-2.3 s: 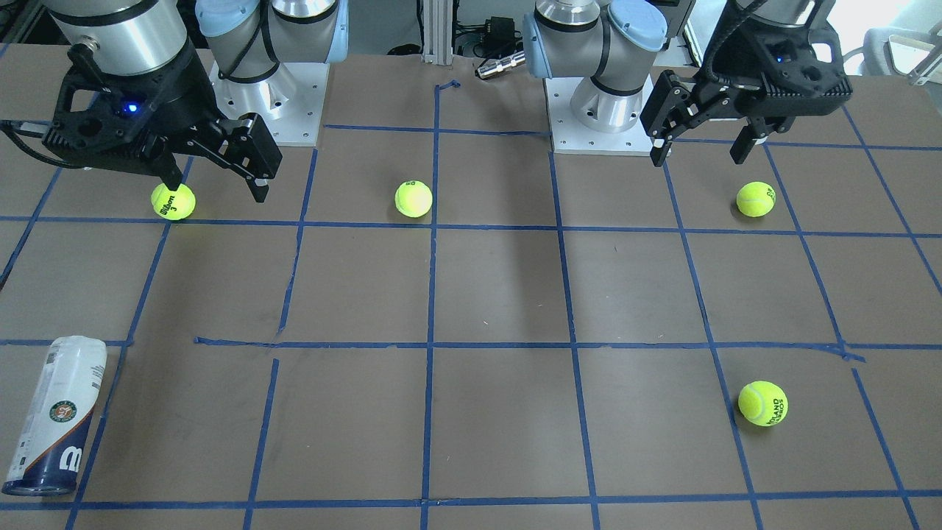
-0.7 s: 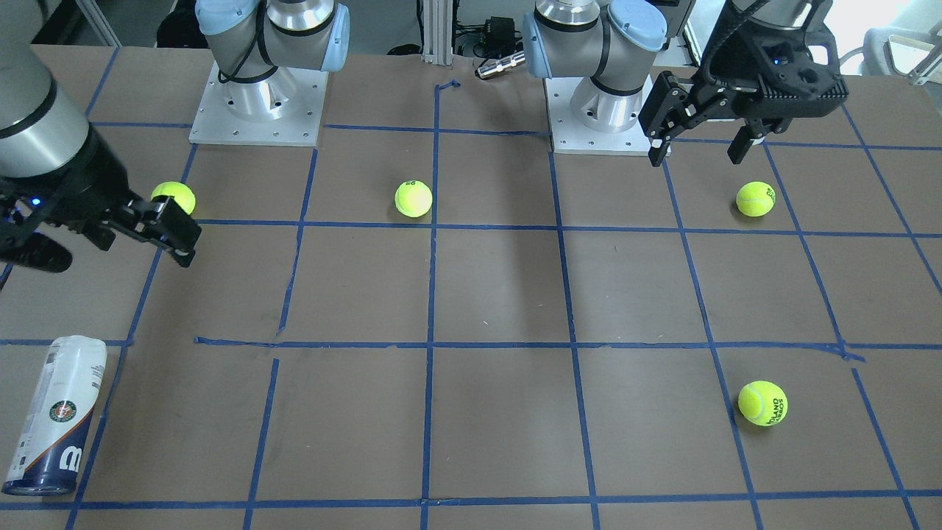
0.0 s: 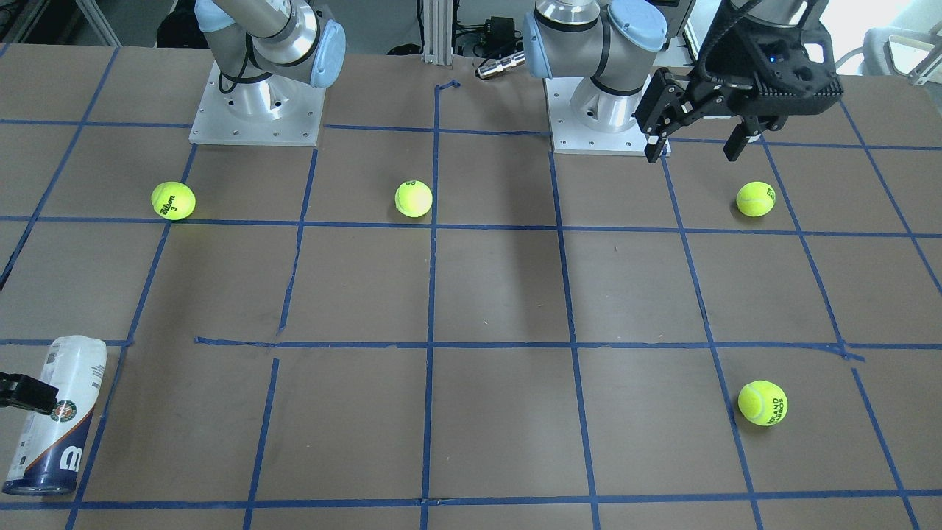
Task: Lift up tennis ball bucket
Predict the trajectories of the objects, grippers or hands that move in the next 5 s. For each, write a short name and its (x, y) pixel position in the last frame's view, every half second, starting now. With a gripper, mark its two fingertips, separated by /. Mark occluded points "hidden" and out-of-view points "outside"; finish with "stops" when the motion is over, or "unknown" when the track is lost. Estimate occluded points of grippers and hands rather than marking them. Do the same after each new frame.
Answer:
white and blue tennis ball can: (57, 415) (57, 415) (57, 415) (56, 416) (53, 417) (51, 418) (153, 403) (284, 384) (414, 365) (465, 346) (485, 343)
robot's left gripper: (724, 157)/(652, 159) (725, 156)/(652, 158) (728, 162)/(655, 163) (723, 162)/(651, 162) (722, 165)/(651, 165) (719, 170)/(648, 170) (718, 174)/(648, 174) (750, 177)/(681, 179) (782, 188)/(716, 193) (788, 199)/(724, 205) (787, 203)/(724, 209)
robot's right gripper: (48, 405)/outside (74, 421)/(9, 415) (93, 423)/(34, 420) (98, 421)/(40, 418) (95, 421)/(41, 419) (84, 424)/(41, 423) (167, 419)/(121, 428) (347, 375)/(313, 402) (447, 343)/(434, 378) (486, 324)/(486, 359) (493, 327)/(492, 363)

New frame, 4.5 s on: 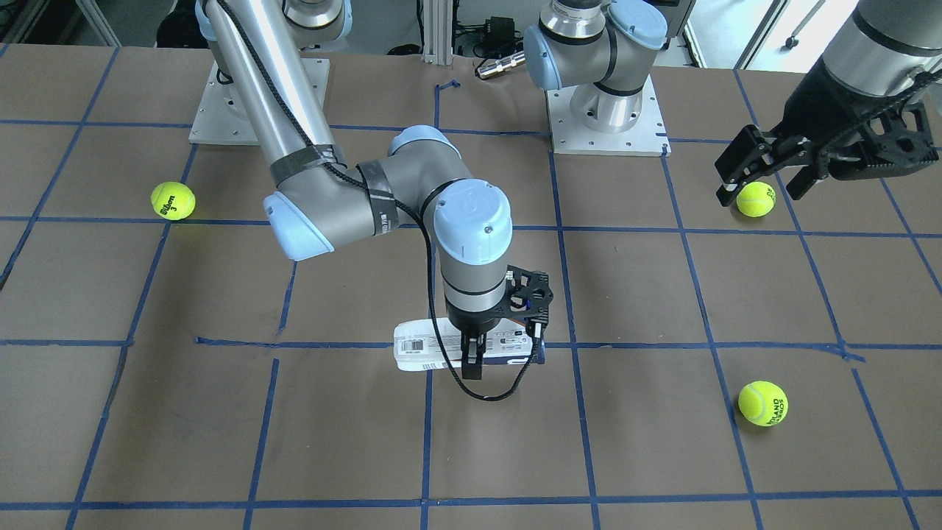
white and blue tennis ball can: (468, 344) (486, 343) (497, 342) stops
robot's left gripper: (787, 199)/(724, 206) (787, 203)/(724, 209) (786, 203)/(723, 209) (784, 203)/(720, 209) (752, 215)/(691, 214) (691, 241)/(640, 234) (645, 277)/(602, 269) (616, 303)/(579, 294) (596, 326)/(560, 315) (578, 340)/(541, 327) (570, 343)/(534, 331)
robot's right gripper: (487, 324)/(487, 359) (493, 326)/(492, 363) (502, 314)/(499, 361) (480, 300)/(467, 351) (345, 281)/(295, 332) (244, 238)/(166, 272) (213, 226)/(129, 243) (209, 222)/(123, 232) (208, 217)/(125, 217) (212, 202)/(135, 188) (219, 189)/(143, 175)

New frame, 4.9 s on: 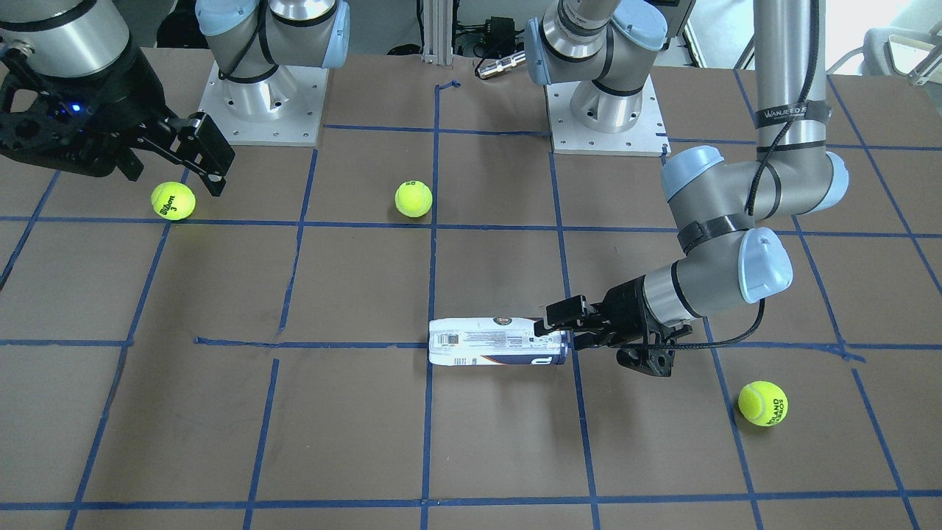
white and blue tennis ball can: (497, 342) (497, 342) (493, 342) (495, 345) (527, 360) (558, 375) (561, 385) (564, 395) (566, 402) stops
robot's left gripper: (572, 344)/(535, 331) (559, 341)/(524, 328) (554, 338)/(519, 325) (539, 338)/(527, 335) (546, 354)/(537, 354) (569, 363)/(569, 363) (591, 381)/(591, 381) (563, 387)/(563, 387) (536, 388)/(536, 388) (541, 383)/(511, 386) (578, 355)/(502, 362)

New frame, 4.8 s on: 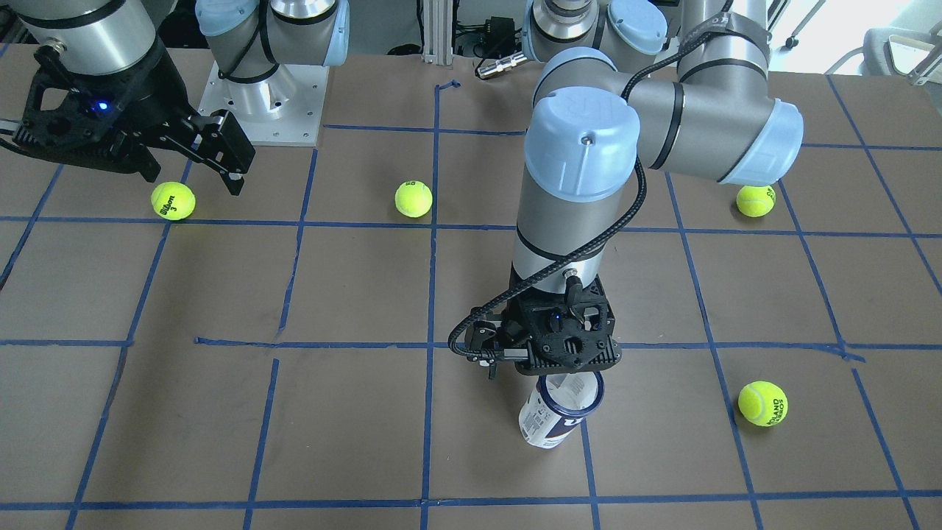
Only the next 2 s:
robot's left gripper: (563, 370)/(498, 376) (616, 321)/(537, 327) (699, 277)/(621, 278) (704, 227)/(631, 226) (703, 209)/(632, 208)

